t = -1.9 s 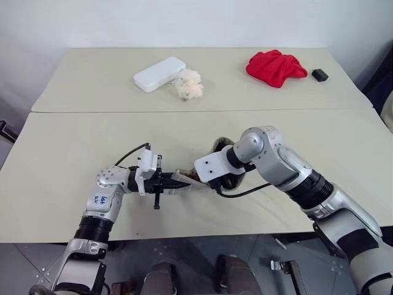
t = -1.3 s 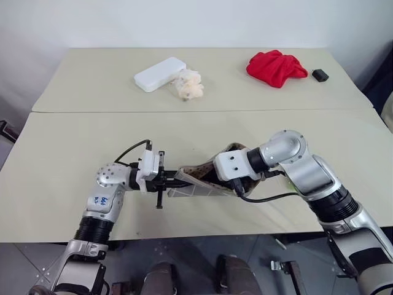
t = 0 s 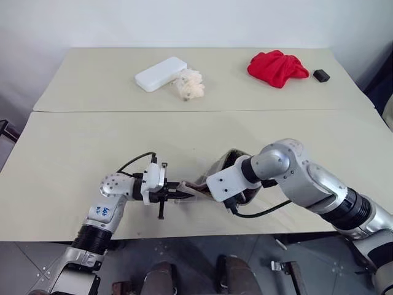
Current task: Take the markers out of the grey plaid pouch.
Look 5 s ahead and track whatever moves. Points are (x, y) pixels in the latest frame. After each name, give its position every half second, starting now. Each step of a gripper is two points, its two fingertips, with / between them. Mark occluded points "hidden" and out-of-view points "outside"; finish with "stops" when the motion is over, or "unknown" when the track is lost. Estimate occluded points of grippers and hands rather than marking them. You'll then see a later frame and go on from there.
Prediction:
grey plaid pouch: (215, 183) (207, 175) (214, 173) (217, 171) (214, 173) (211, 169) (211, 166) (213, 165) stops
left gripper: (195, 195)/(195, 192) (192, 182)/(191, 179) (196, 179)/(195, 176) (194, 182)/(193, 178) (197, 184)/(196, 180) (189, 186)/(188, 182) (187, 182)/(186, 178) (193, 177)/(192, 174) (193, 176)/(192, 173) stops
right gripper: (200, 194)/(198, 186) (191, 187)/(190, 179) (206, 179)/(204, 174) (205, 178)/(204, 174) (204, 181)/(203, 178) (216, 175)/(215, 170) (226, 171)/(223, 148) (210, 167)/(210, 161) (224, 146)/(223, 134) (243, 157)/(241, 144) (229, 160)/(228, 155)

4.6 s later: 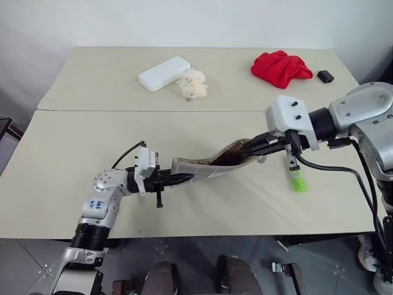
grey plaid pouch: (215, 163) (215, 163) (216, 163) (215, 164) (211, 168) (206, 166) (210, 165) (214, 163) (217, 166) (220, 170) (222, 169)
left gripper: (195, 176)/(193, 173) (196, 175)/(195, 172) (198, 174)/(197, 171) (198, 175)/(197, 172) (196, 179)/(194, 176) (192, 179)/(191, 175) (193, 177)/(192, 174) (194, 176)/(193, 173) (196, 179)/(195, 175) (198, 183)/(198, 179) (199, 181)/(198, 177)
right gripper: (239, 155)/(238, 150) (227, 161)/(225, 156) (215, 168)/(213, 162) (203, 173)/(201, 167) (194, 178)/(192, 171) (188, 177)/(186, 169) (193, 175)/(192, 167) (198, 173)/(198, 164) (202, 175)/(201, 166) (205, 178)/(204, 169) (206, 177)/(205, 169)

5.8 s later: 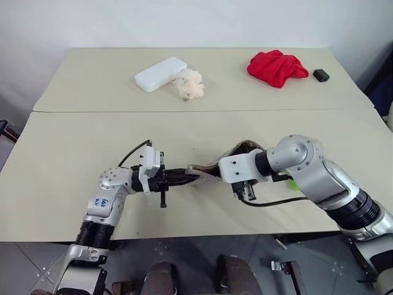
grey plaid pouch: (225, 167) (217, 162) (211, 181) (219, 182) (216, 178) (217, 179) (219, 181) (222, 183) (224, 182) (224, 183) (219, 183)
left gripper: (200, 176)/(199, 173) (197, 178)/(196, 175) (190, 189)/(190, 186) (196, 181)/(196, 178) (196, 178)/(196, 175) (196, 181)/(196, 178) (196, 183)/(195, 180) (197, 186)/(196, 183) (199, 189)/(198, 186) (199, 196)/(198, 192) (198, 199)/(198, 195)
right gripper: (207, 176)/(206, 169) (198, 171)/(198, 165) (200, 186)/(197, 180) (205, 186)/(202, 178) (192, 188)/(189, 179) (196, 189)/(193, 180) (200, 190)/(197, 181) (204, 191)/(201, 183) (206, 192)/(204, 184) (207, 193)/(205, 186) (202, 194)/(201, 189)

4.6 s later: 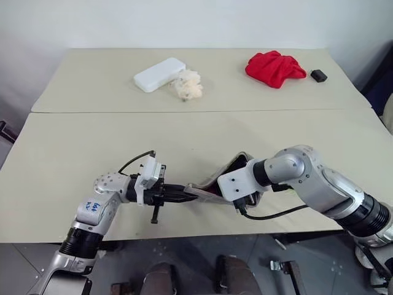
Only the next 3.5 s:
grey plaid pouch: (223, 183) (219, 182) (216, 179) (216, 174) (215, 178) (203, 175) (192, 173) (184, 169)
red and black marker: hidden hidden hidden hidden (231, 176) (265, 177) (298, 178) (324, 180)
left gripper: (199, 197)/(198, 194) (198, 196)/(197, 192) (196, 184)/(195, 181) (191, 183)/(190, 180) (189, 191)/(188, 187) (176, 183)/(175, 182) (163, 176)/(162, 177) (155, 167)/(154, 170)
right gripper: (207, 194)/(206, 186) (201, 193)/(200, 188) (198, 189)/(196, 186) (203, 183)/(202, 179) (217, 183)/(216, 179) (252, 180)/(254, 176) (287, 177)/(291, 174) (316, 176)/(320, 170)

